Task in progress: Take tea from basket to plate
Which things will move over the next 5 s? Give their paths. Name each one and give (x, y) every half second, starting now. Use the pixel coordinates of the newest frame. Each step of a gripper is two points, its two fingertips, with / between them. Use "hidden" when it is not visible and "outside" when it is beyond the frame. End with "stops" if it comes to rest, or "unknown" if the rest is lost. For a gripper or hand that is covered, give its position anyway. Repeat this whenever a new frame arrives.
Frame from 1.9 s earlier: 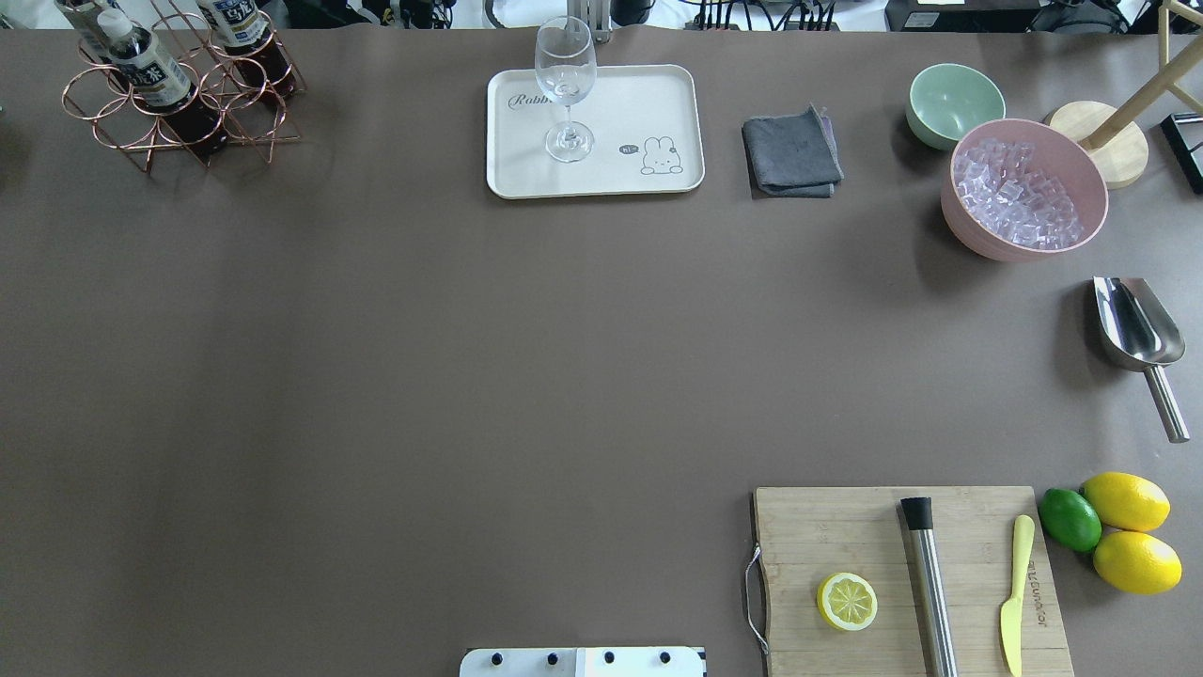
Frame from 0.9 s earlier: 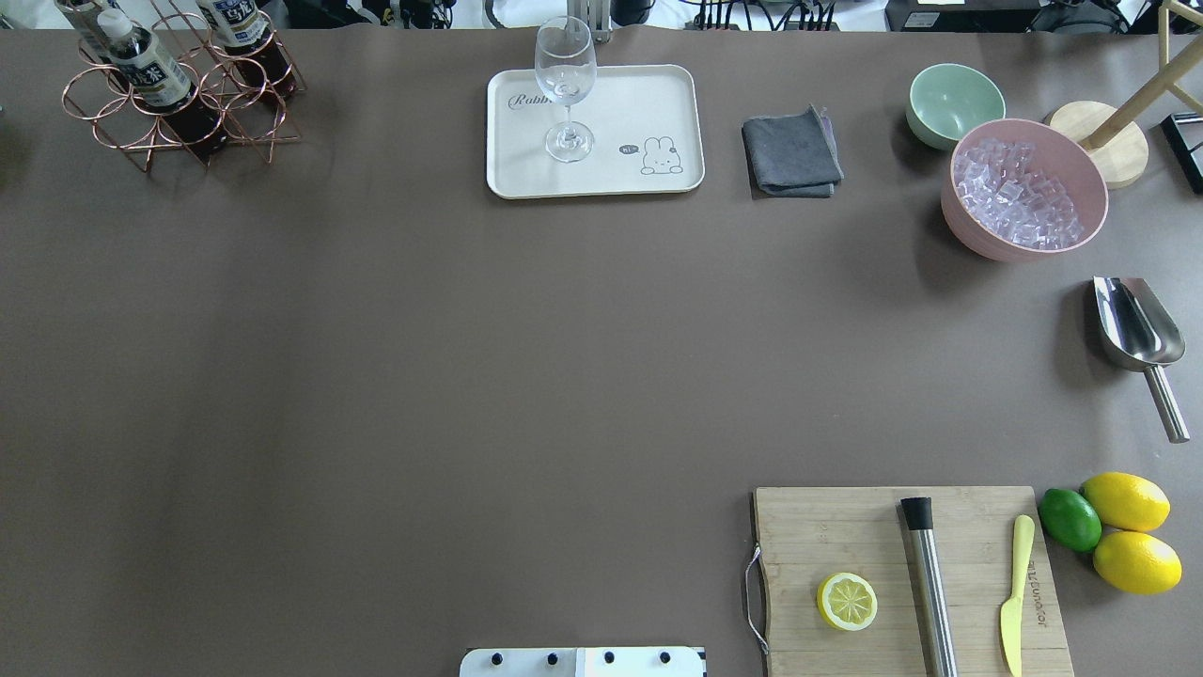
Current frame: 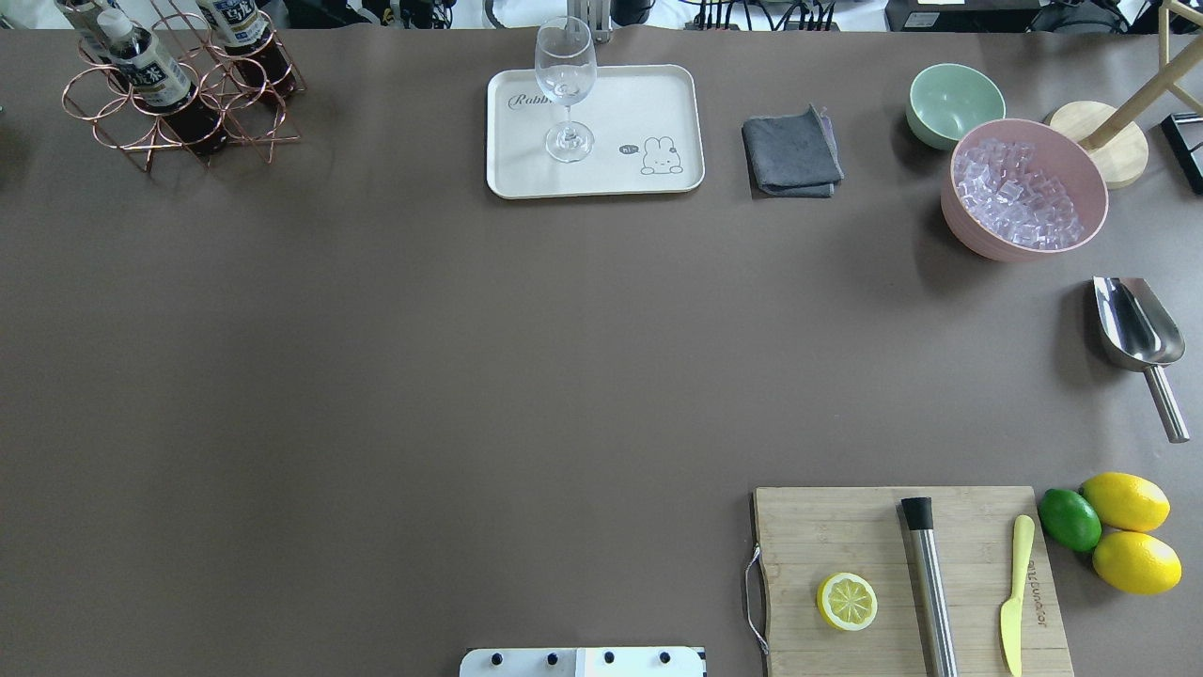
copper wire basket: (179, 85) (179, 85) (179, 85) (179, 85) (179, 85) (179, 85) (175, 84) (149, 75) (123, 73) (106, 184) (87, 266)
tea bottle with white cap: (248, 39) (248, 39) (248, 39) (248, 39) (248, 39) (248, 39) (246, 39) (230, 35) (211, 30) (176, 113) (154, 200)
tea bottle with white cap: (163, 85) (163, 85) (163, 85) (163, 85) (163, 85) (163, 85) (161, 84) (136, 77) (106, 81) (72, 194) (44, 281)
tea bottle with white cap: (115, 41) (115, 41) (115, 41) (115, 41) (115, 41) (115, 41) (112, 41) (87, 38) (61, 38) (31, 139) (14, 233)

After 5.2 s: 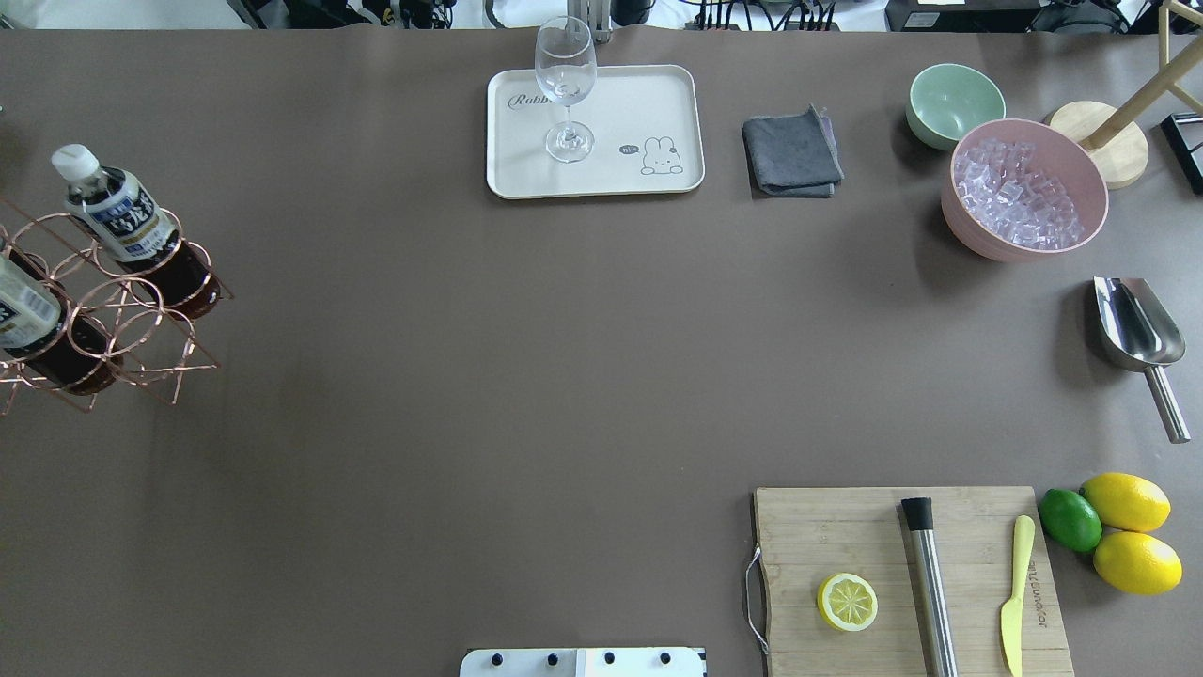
copper wire basket: (79, 301) (263, 327) (427, 327) (530, 344) (567, 346) (570, 352) (573, 357) stops
tea bottle with white cap: (145, 237) (347, 262) (505, 267) (604, 288) (639, 288) (640, 293) stops
tea bottle with white cap: (32, 318) (246, 351) (422, 357) (525, 378) (562, 374) (565, 381) (568, 387) stops
tea bottle with white cap: (8, 273) (180, 273) (342, 289) (442, 310) (481, 307) (483, 312) (485, 318) stops
robot's left gripper: outside (91, 196)/(92, 222) (342, 210)/(344, 233) (478, 233)/(482, 256) (539, 246)/(544, 268) (549, 258)/(553, 279) (556, 252)/(560, 273) stops
robot's right gripper: outside outside outside outside outside outside (1014, 222)/(1086, 243) (901, 212)/(975, 243) (836, 178)/(908, 222) (743, 172)/(812, 220) (669, 170)/(737, 218)

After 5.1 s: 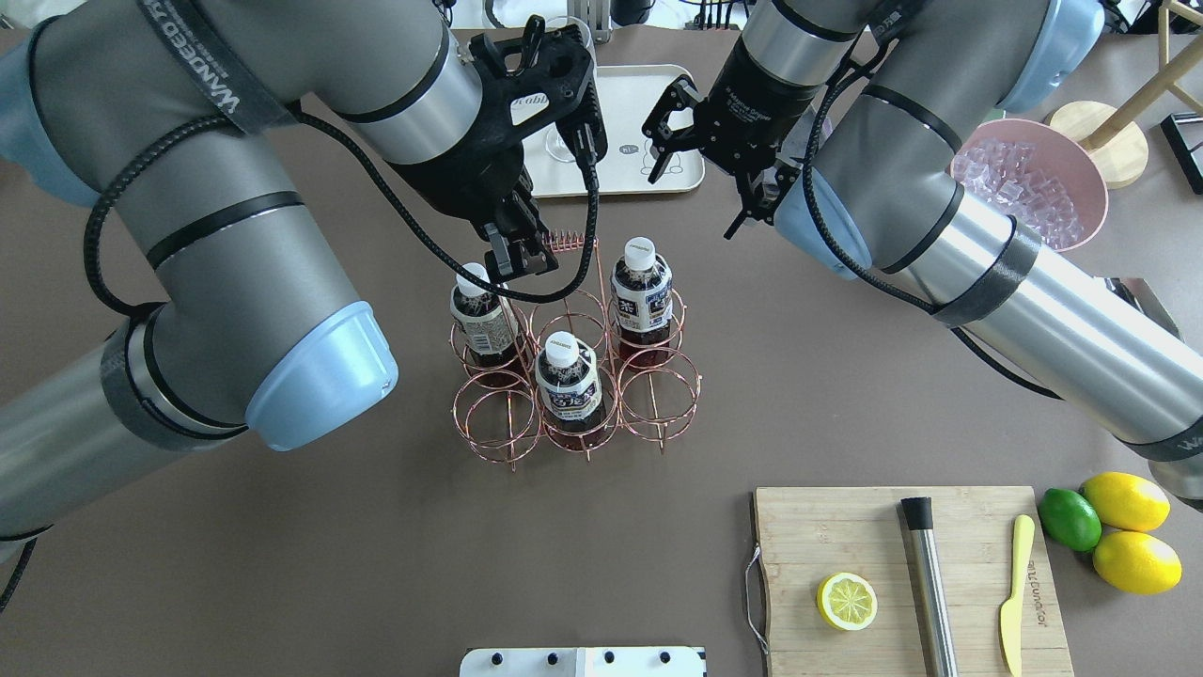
copper wire basket: (575, 361) (573, 361) (573, 361) (574, 360) (575, 357) (575, 354) (574, 352) (574, 349) (536, 315) (463, 250) (292, 164)
tea bottle with white cap: (643, 301) (641, 301) (641, 301) (641, 302) (640, 300) (644, 261) (654, 182) (664, 102) (669, 69) (668, 79) (665, 89)
tea bottle with white cap: (570, 389) (568, 391) (568, 391) (568, 390) (570, 388) (569, 386) (569, 383) (568, 380) (527, 345) (449, 281) (282, 189)
tea bottle with white cap: (487, 322) (485, 322) (485, 322) (485, 322) (484, 322) (483, 321) (484, 319) (485, 317) (443, 284) (363, 222) (182, 131)
robot's left gripper: (551, 246)/(555, 267) (547, 248)/(551, 269) (546, 248)/(551, 269) (546, 248)/(550, 269) (545, 247)/(549, 268) (536, 243)/(541, 264) (536, 243)/(540, 264) (537, 243)/(541, 264) (507, 225)/(511, 250) (342, 113)/(348, 137) outside/(111, 9)
robot's right gripper: (659, 176)/(727, 224) (623, 206)/(689, 253) (613, 233)/(666, 270) (612, 251)/(652, 279) (616, 253)/(642, 271) (643, 183)/(670, 205) (670, 80)/(700, 110) (655, 3)/(685, 25) outside/(702, 13) (653, 30)/(679, 39) (645, 45)/(671, 53)

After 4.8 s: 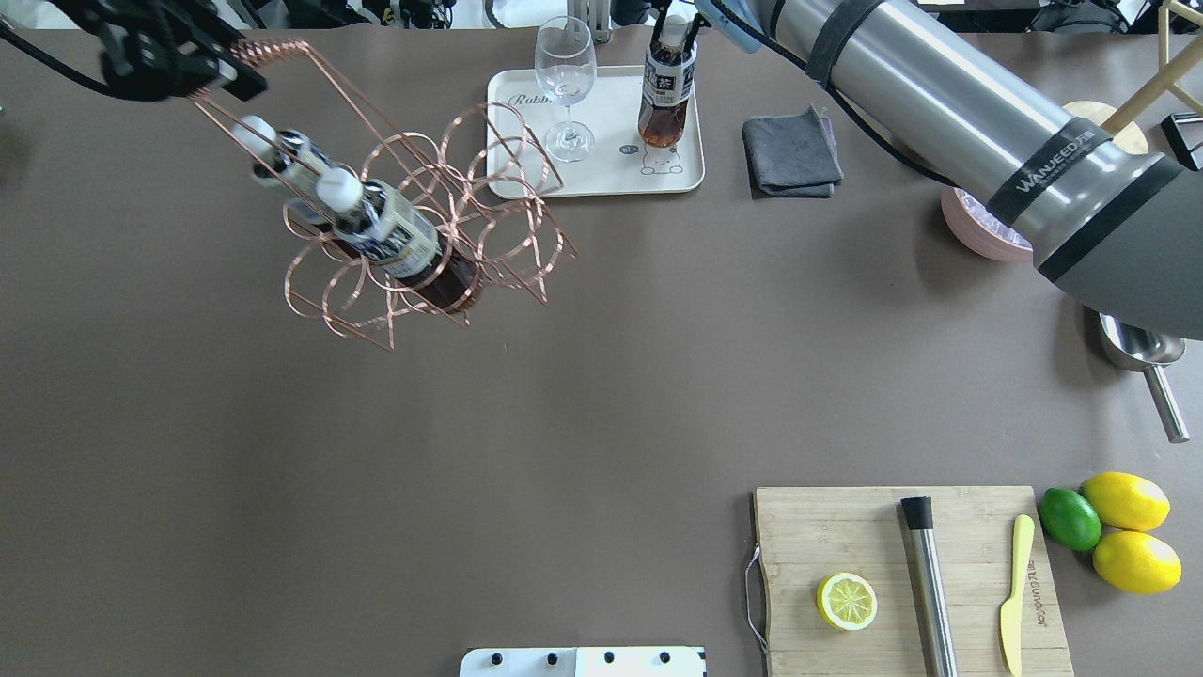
copper wire basket: (417, 211) (222, 129) (182, 95) (162, 75) (156, 65) (206, 70) (212, 84) (211, 91) (231, 101) stops
tea bottle with white cap: (400, 241) (213, 147) (168, 104) (146, 79) (138, 66) (183, 77) (187, 92) (187, 101) (210, 118) stops
tea bottle with white cap: (314, 184) (118, 91) (98, 53) (88, 32) (84, 22) (147, 36) (147, 49) (148, 55) (169, 64) stops
robot's left gripper: (179, 32)/(185, 56) outside outside outside outside outside outside outside outside outside outside
robot's right gripper: (648, 41)/(675, 50) (641, 47)/(669, 56) (613, 11)/(682, 35) (717, 8)/(797, 31) (955, 141)/(1035, 148) (1175, 254)/outside outside outside stops

